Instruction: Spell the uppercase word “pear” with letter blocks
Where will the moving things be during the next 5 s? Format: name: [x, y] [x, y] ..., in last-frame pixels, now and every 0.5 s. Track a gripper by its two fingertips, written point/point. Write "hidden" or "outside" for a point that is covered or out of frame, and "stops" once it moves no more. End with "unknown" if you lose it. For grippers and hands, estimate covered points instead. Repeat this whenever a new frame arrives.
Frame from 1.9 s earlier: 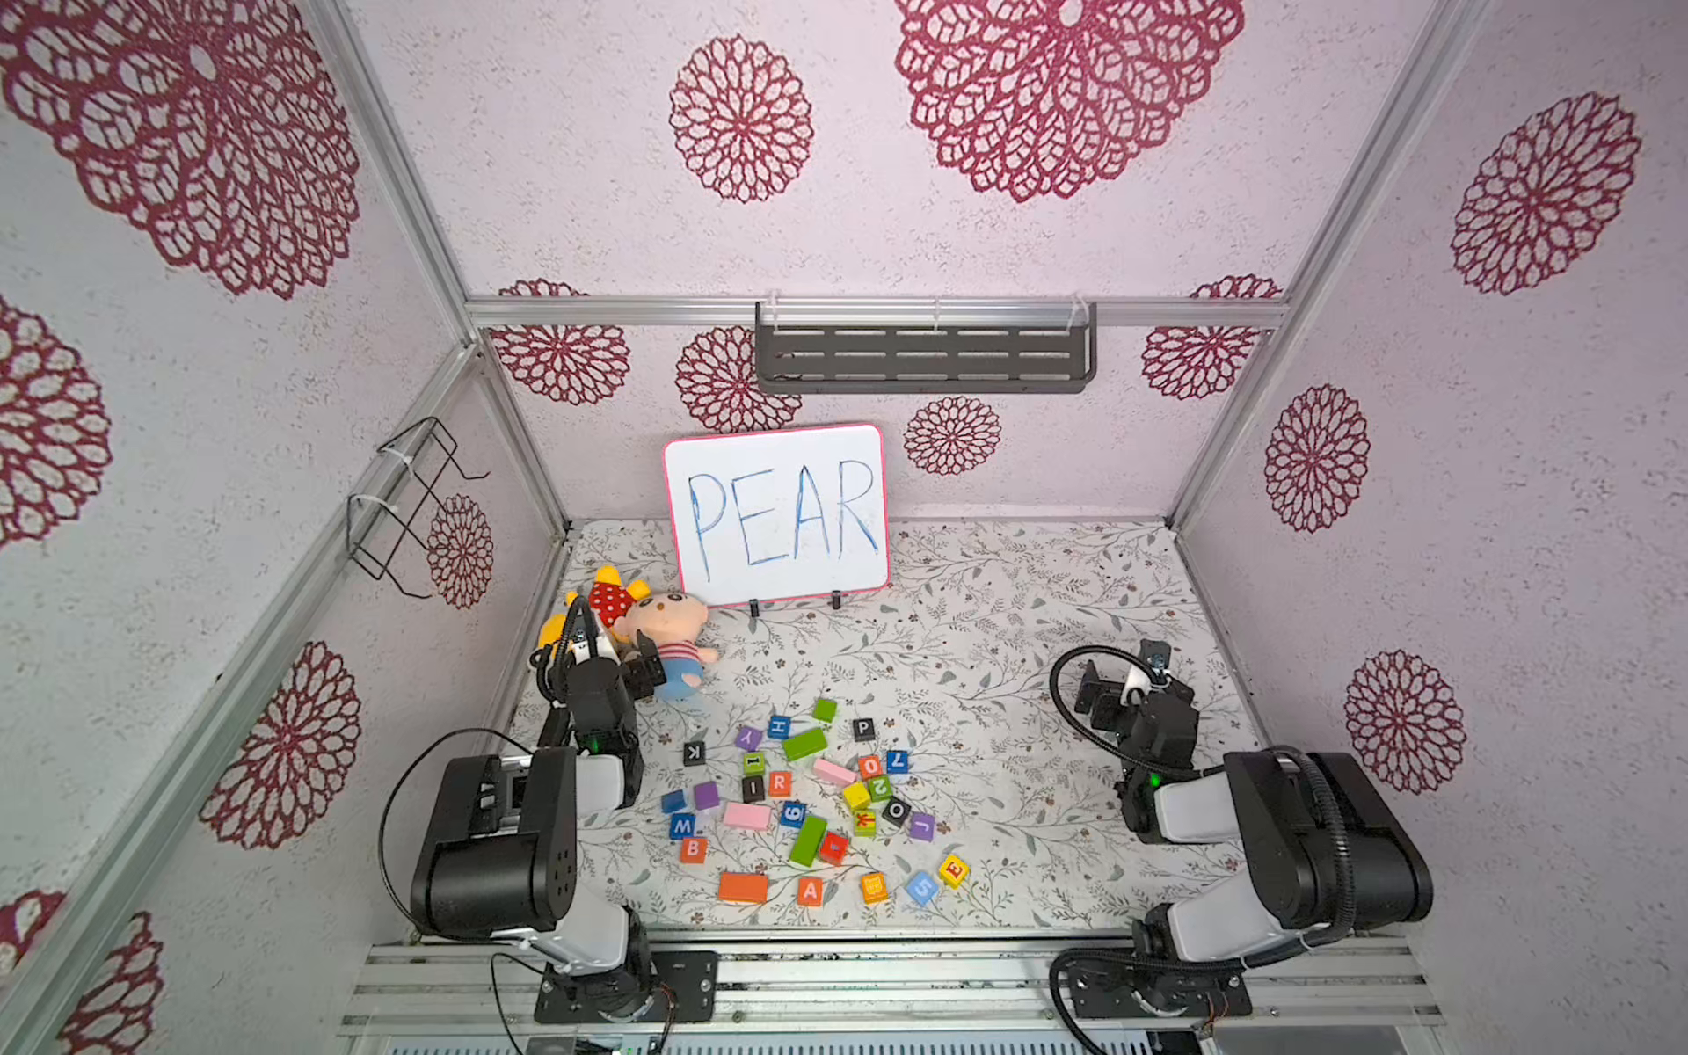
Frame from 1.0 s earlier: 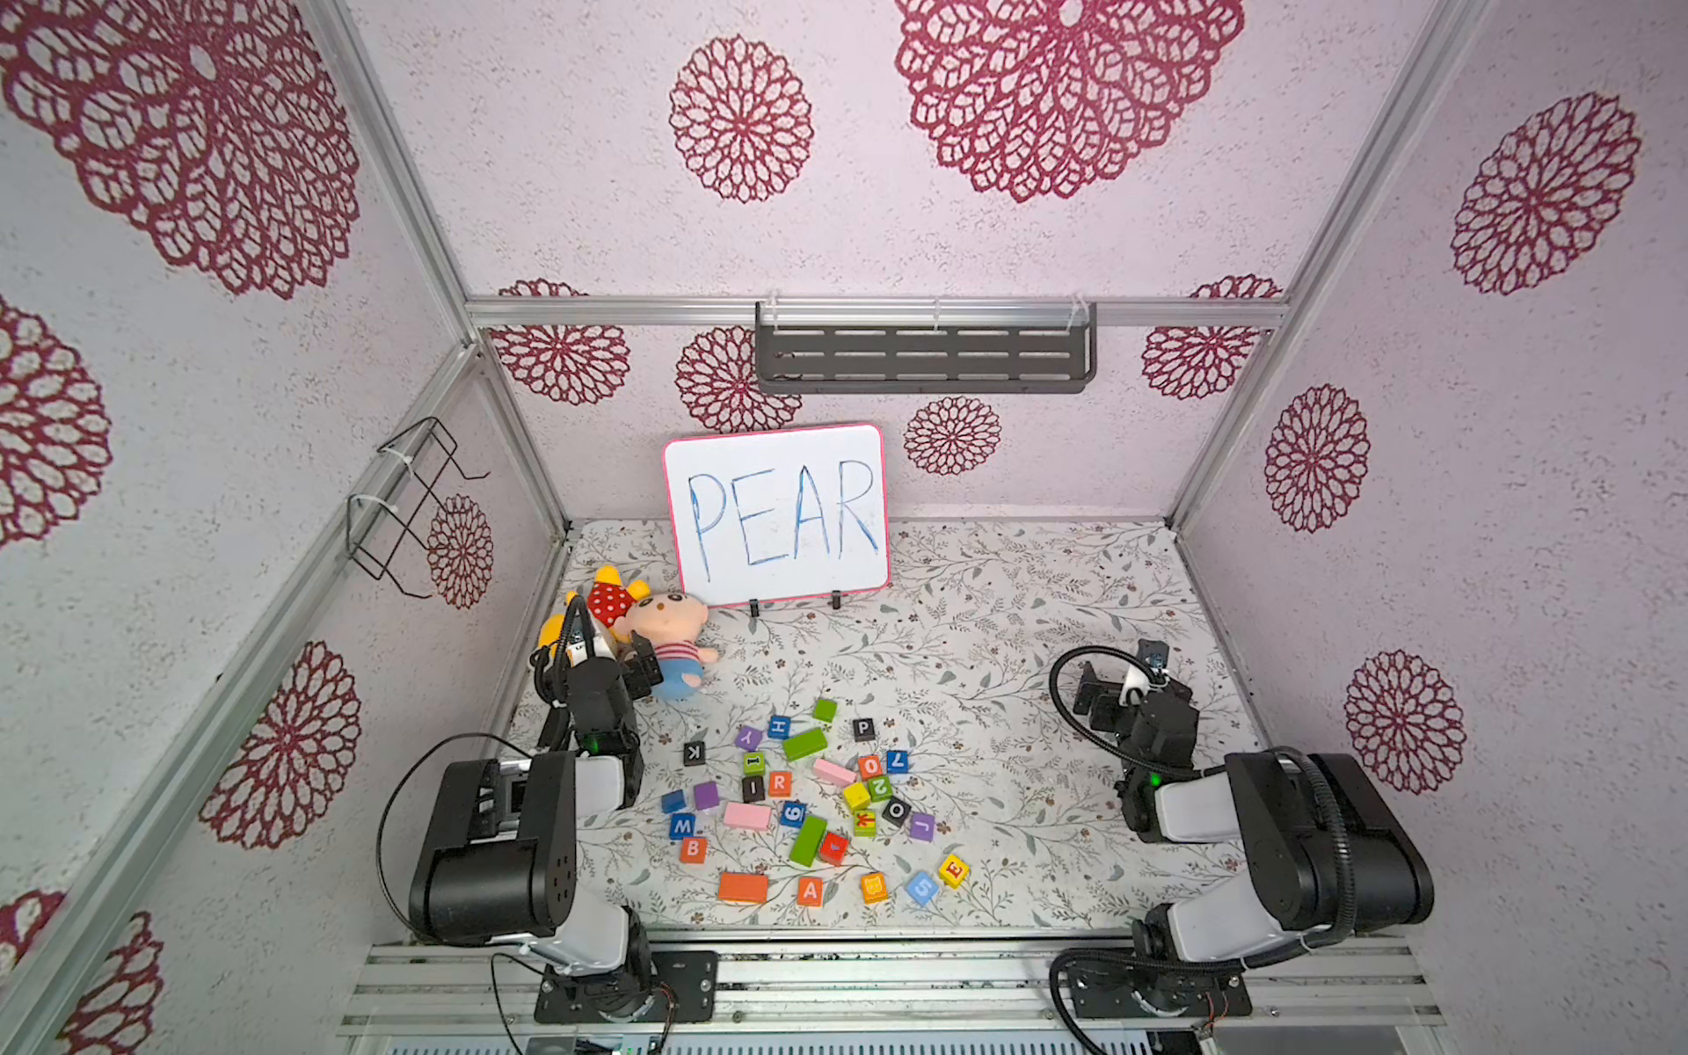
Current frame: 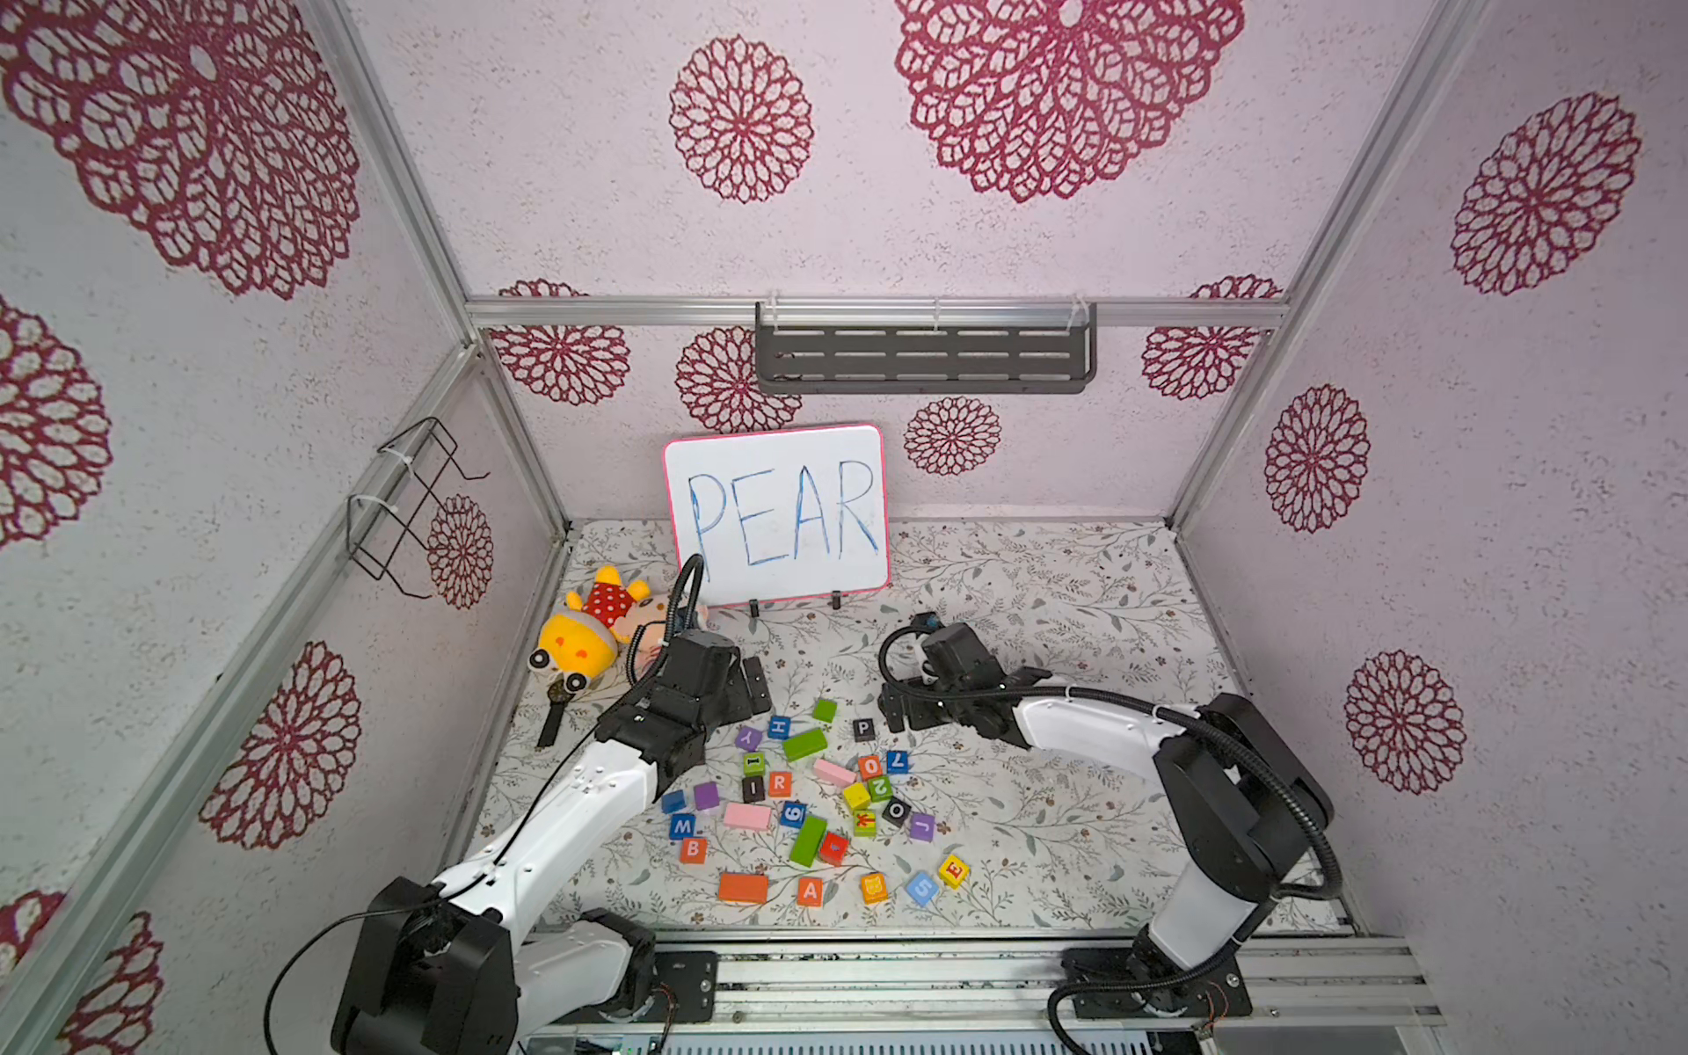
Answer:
small green block: [823, 709] [823, 709] hidden hidden hidden hidden hidden [918, 736] stops
robot's left gripper: [692, 691]/[757, 673] [694, 724]/[757, 703] [699, 727]/[761, 706] [701, 726]/[763, 706] [702, 728]/[763, 708] [702, 728]/[764, 708] [706, 731]/[767, 711] [710, 728]/[769, 706] [708, 733]/[767, 709] [706, 732]/[765, 707] [695, 730]/[752, 702]
robot's right gripper: [881, 703]/[937, 692] [824, 706]/[872, 688] [813, 703]/[849, 685] [810, 709]/[840, 693] [814, 711]/[835, 699] [861, 703]/[879, 696] [897, 723]/[917, 717] [880, 717]/[913, 711] [852, 729]/[886, 726] [860, 727]/[882, 724] [840, 699]/[859, 697]

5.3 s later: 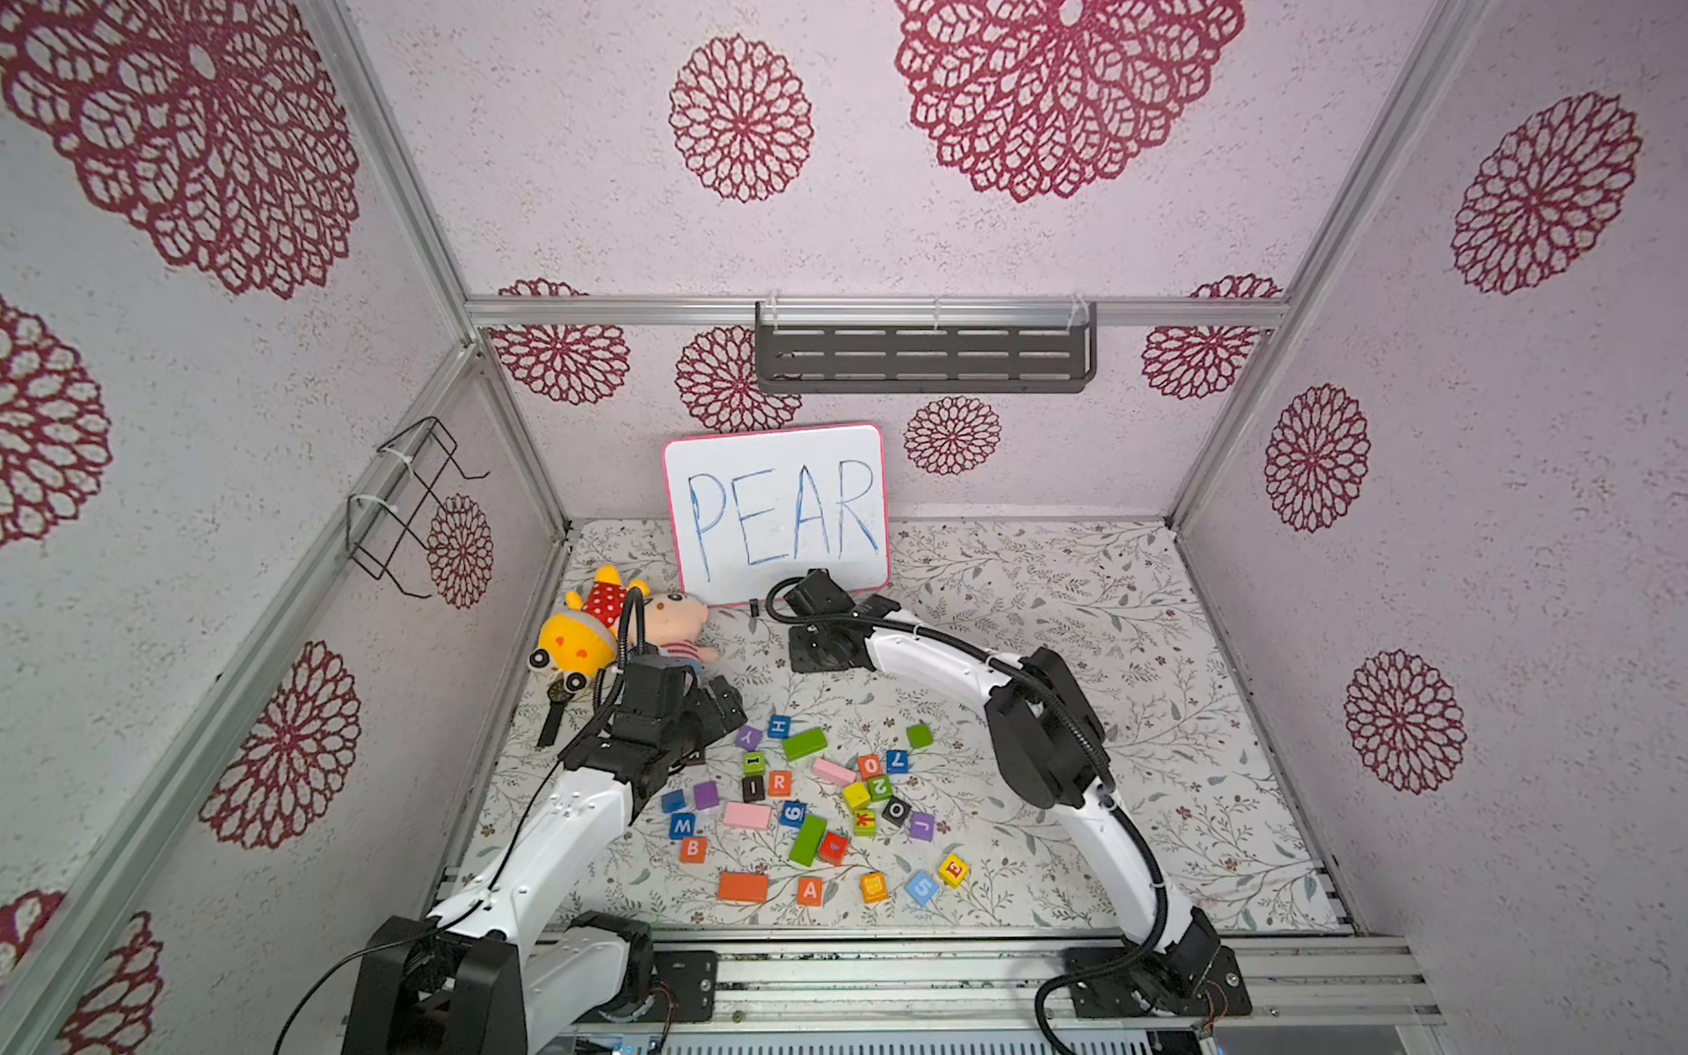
robot's left gripper: [685, 729]/[740, 697] [687, 728]/[741, 697] [688, 728]/[742, 697] [692, 729]/[745, 697] [695, 730]/[747, 697] [695, 730]/[747, 697] [717, 737]/[772, 707] [765, 772]/[822, 748] stops
robot's right gripper: [802, 653]/[820, 652] [785, 630]/[803, 631] [779, 630]/[800, 631] [775, 633]/[800, 636] [774, 637]/[796, 639] [771, 640]/[792, 642] [820, 659]/[845, 658] [941, 819]/[970, 807] [939, 874]/[971, 854] [941, 879]/[965, 864] [947, 861]/[966, 850]

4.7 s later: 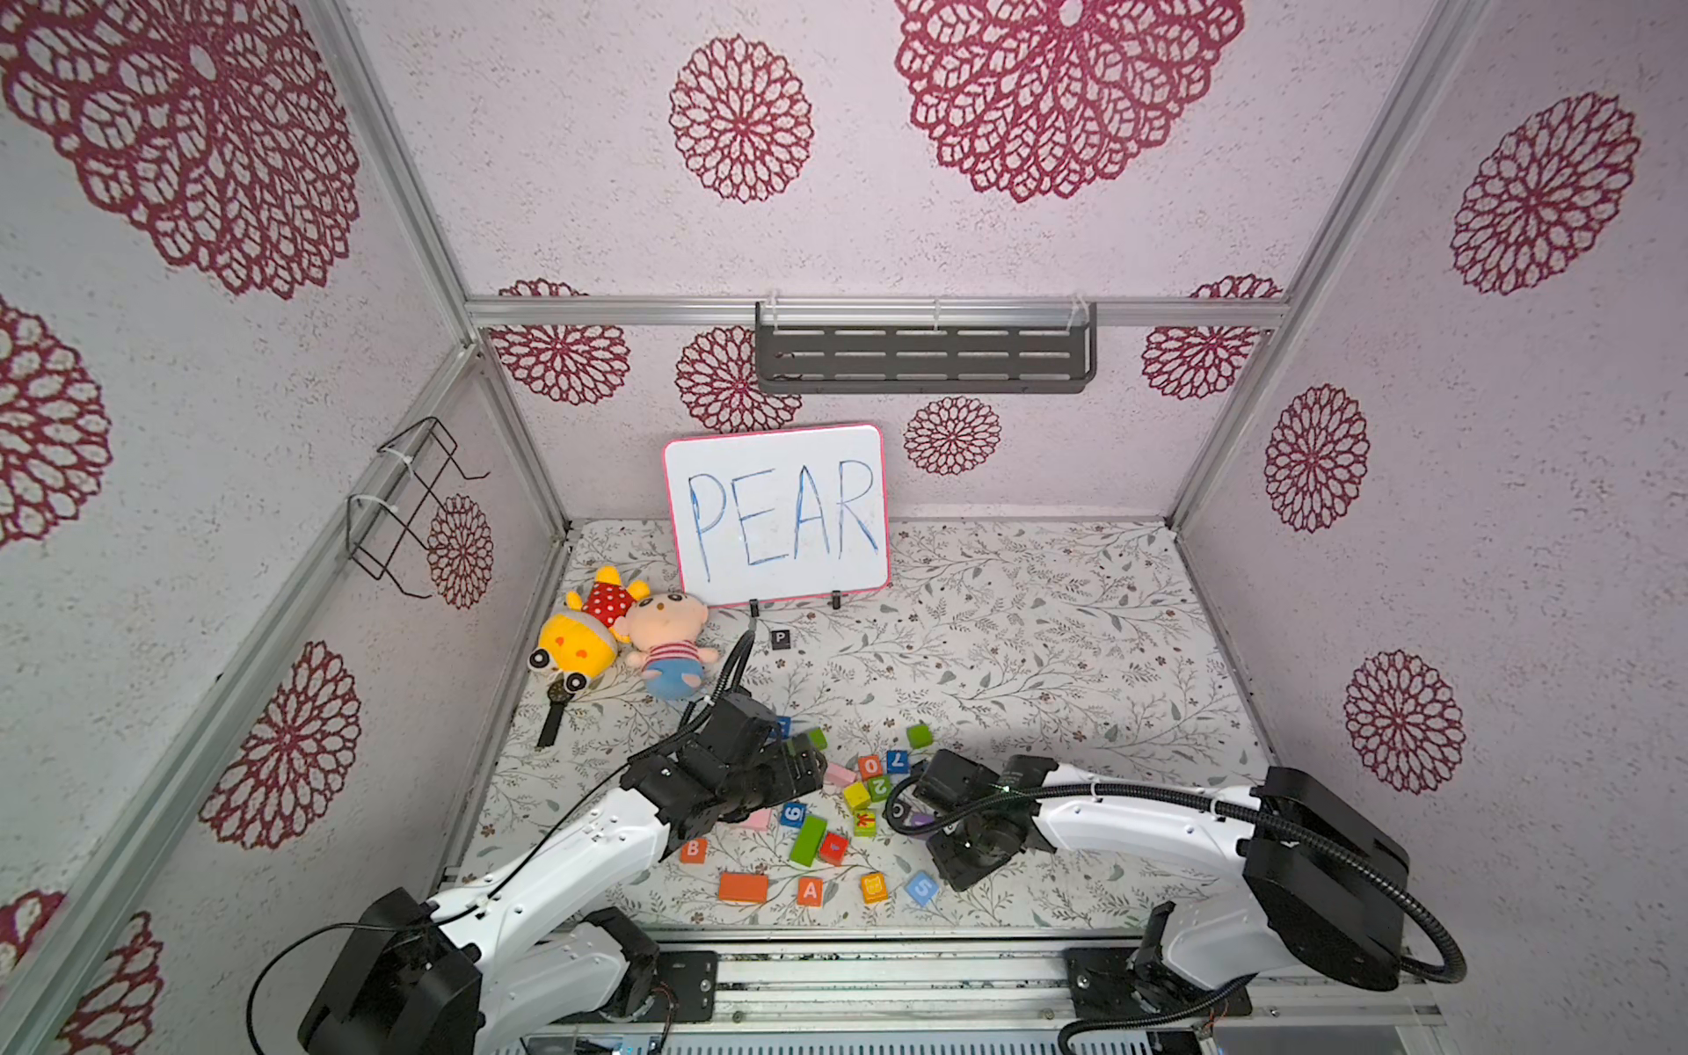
robot's left gripper: [767, 787]/[825, 764] [753, 765]/[808, 738] [727, 716]/[779, 685] [731, 710]/[782, 678] [735, 708]/[786, 677] [736, 709]/[786, 678] [733, 710]/[784, 679] [732, 711]/[783, 680] [729, 716]/[779, 685] [730, 722]/[781, 689] [720, 761]/[776, 727]
robot's right gripper: [944, 876]/[963, 864] [912, 802]/[932, 794] [838, 688]/[858, 686] [808, 633]/[827, 633] [804, 624]/[822, 625] [801, 628]/[818, 630] [801, 626]/[818, 628] [799, 626]/[820, 629] [796, 626]/[819, 630] [796, 624]/[823, 626] [846, 700]/[878, 690]

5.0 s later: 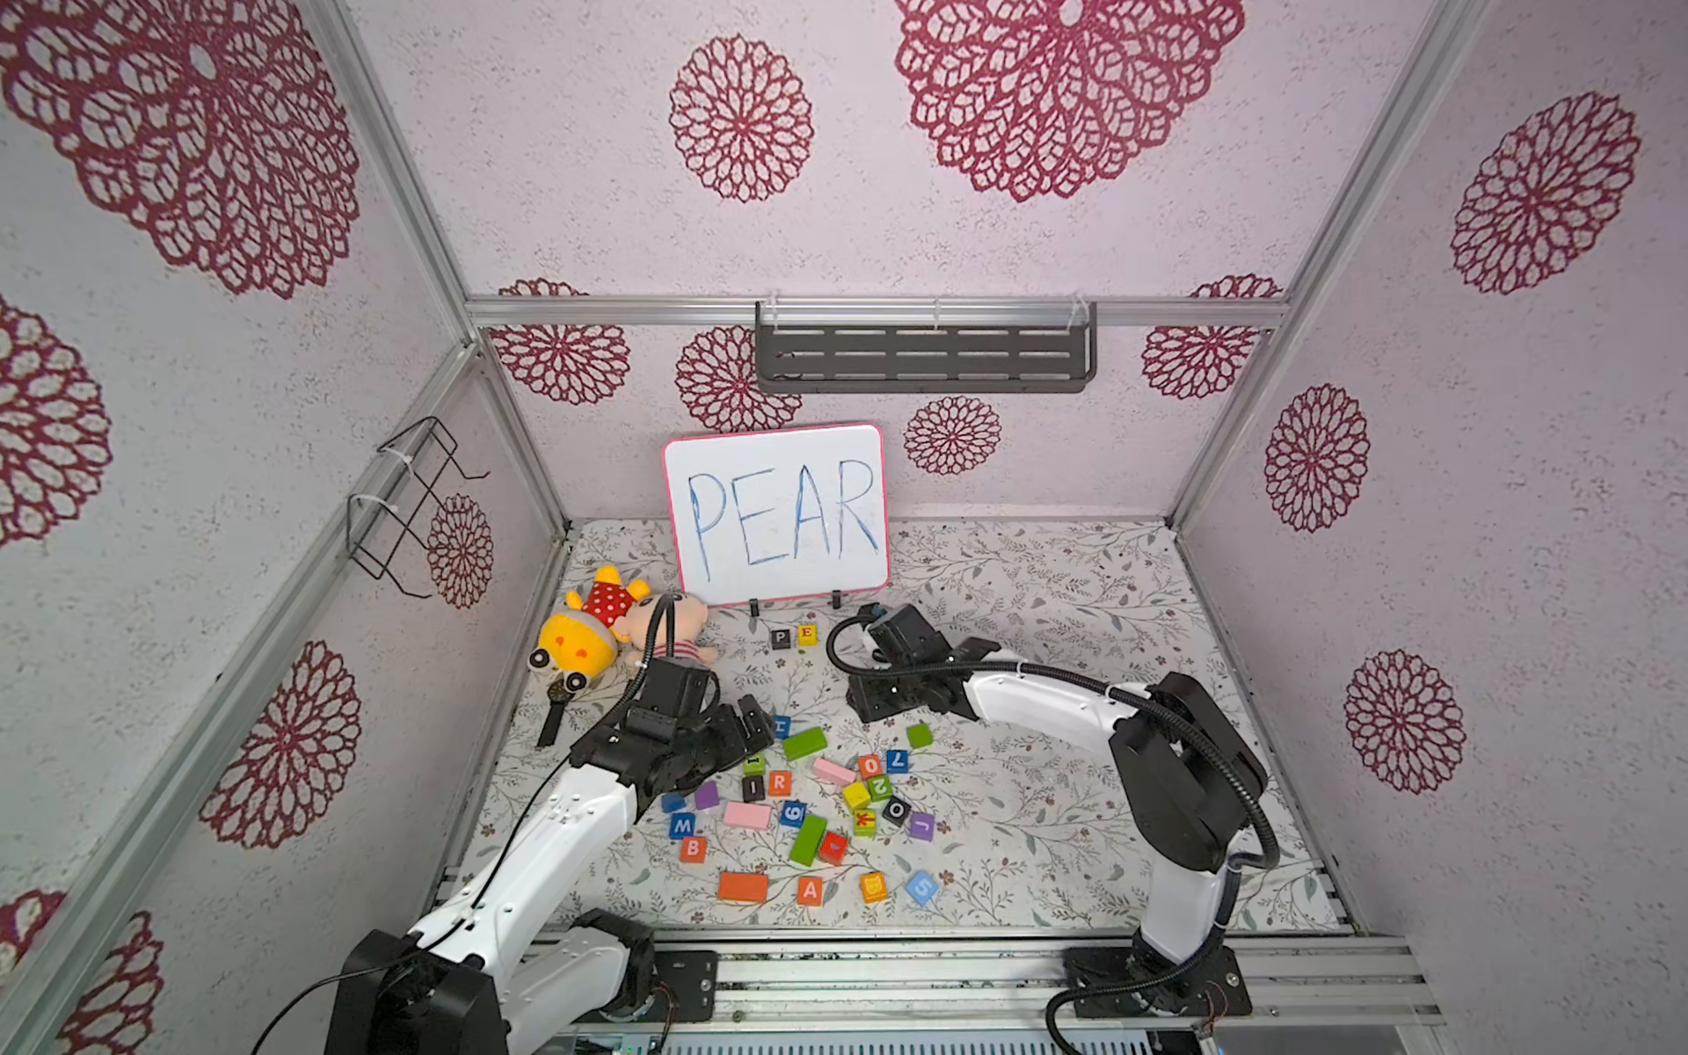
orange A block: [810, 891] [810, 891] [810, 891] hidden hidden hidden hidden hidden [831, 643] [835, 632] [839, 622]
robot's left gripper: [720, 761]/[776, 727] [772, 830]/[827, 814] [801, 881]/[848, 873] [788, 893]/[833, 884] [789, 898]/[823, 893] [794, 894]/[817, 892] [801, 818]/[824, 814] [792, 696]/[813, 692] [820, 642]/[841, 640] [828, 619]/[847, 616] [830, 623]/[849, 621]
robot's right gripper: [846, 700]/[878, 690] [860, 736]/[916, 711] [887, 739]/[943, 716] [887, 735]/[943, 713] [894, 740]/[950, 718] [897, 738]/[953, 717] [895, 722]/[952, 704] [898, 712]/[954, 698] [893, 699]/[949, 686] stops

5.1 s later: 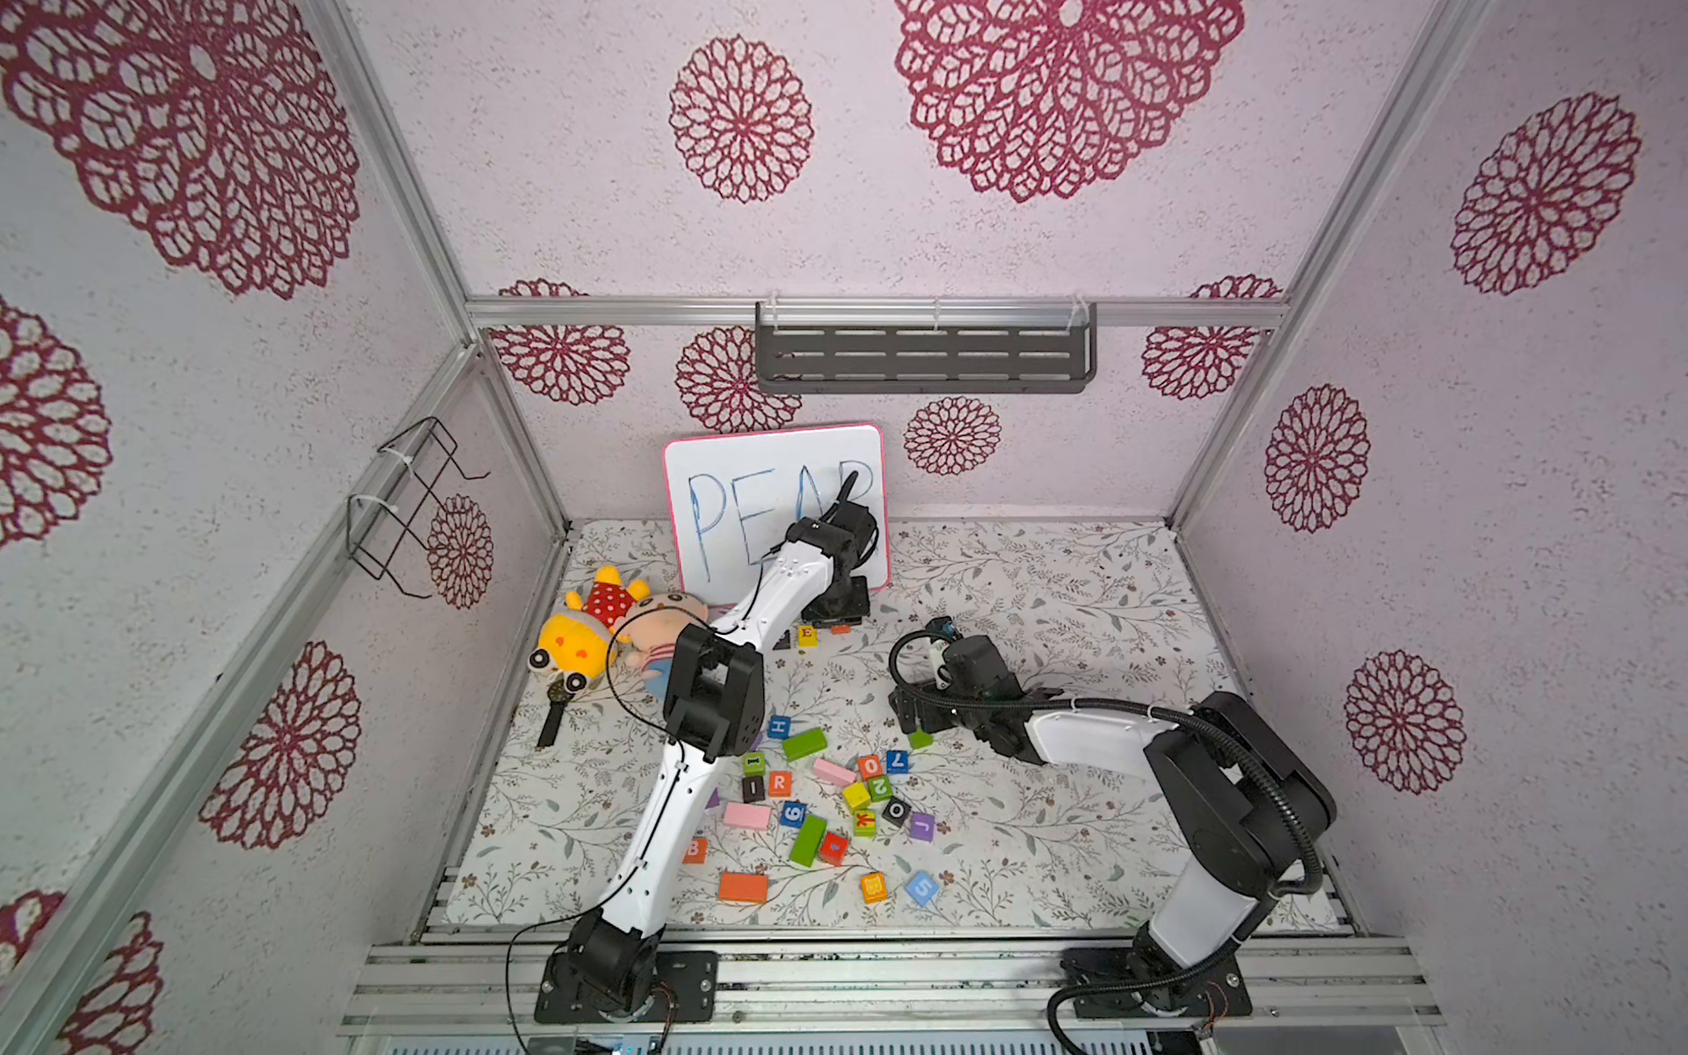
robot's left gripper: [831, 623]/[849, 621] [830, 628]/[849, 627] [830, 630]/[848, 629] [831, 629]/[849, 627] [832, 629]/[850, 628] [831, 630]/[851, 629] [828, 619]/[860, 616] [799, 627]/[839, 621] [772, 728]/[815, 719] [776, 784]/[819, 775] [765, 796]/[807, 787]
robot's right gripper: [892, 699]/[946, 687] [891, 701]/[945, 688] [888, 696]/[943, 683] [888, 696]/[943, 683] [889, 696]/[943, 683] [889, 696]/[943, 683] [891, 699]/[945, 686] [896, 703]/[951, 689] [887, 733]/[941, 713] [889, 746]/[943, 725] [884, 754]/[937, 730]

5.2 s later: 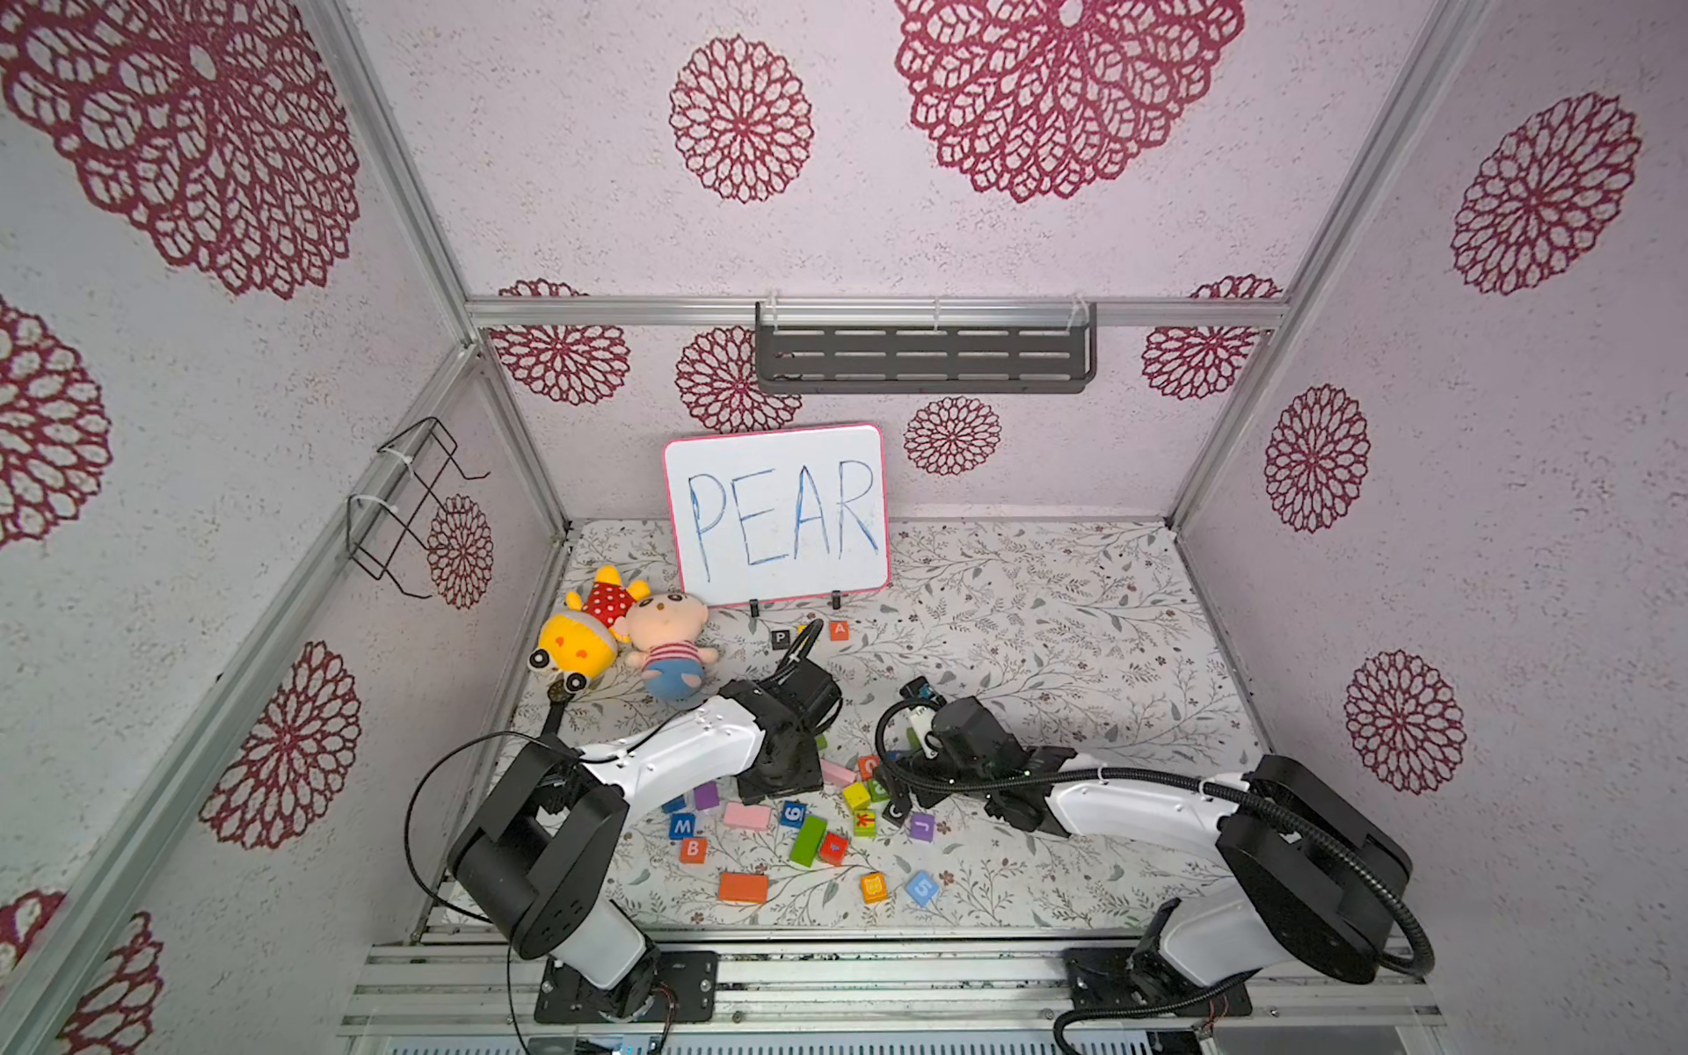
robot's left gripper: [766, 791]/[807, 781] [768, 787]/[801, 781] [770, 789]/[792, 786] [790, 758]/[813, 755] [836, 679]/[857, 678] [857, 621]/[876, 619] [862, 608]/[881, 605] [861, 623]/[879, 620] stops
robot's right gripper: [875, 774]/[927, 744] [870, 785]/[921, 753] [868, 783]/[920, 751] [869, 766]/[922, 737] [894, 722]/[948, 703] [901, 717]/[955, 701] stops

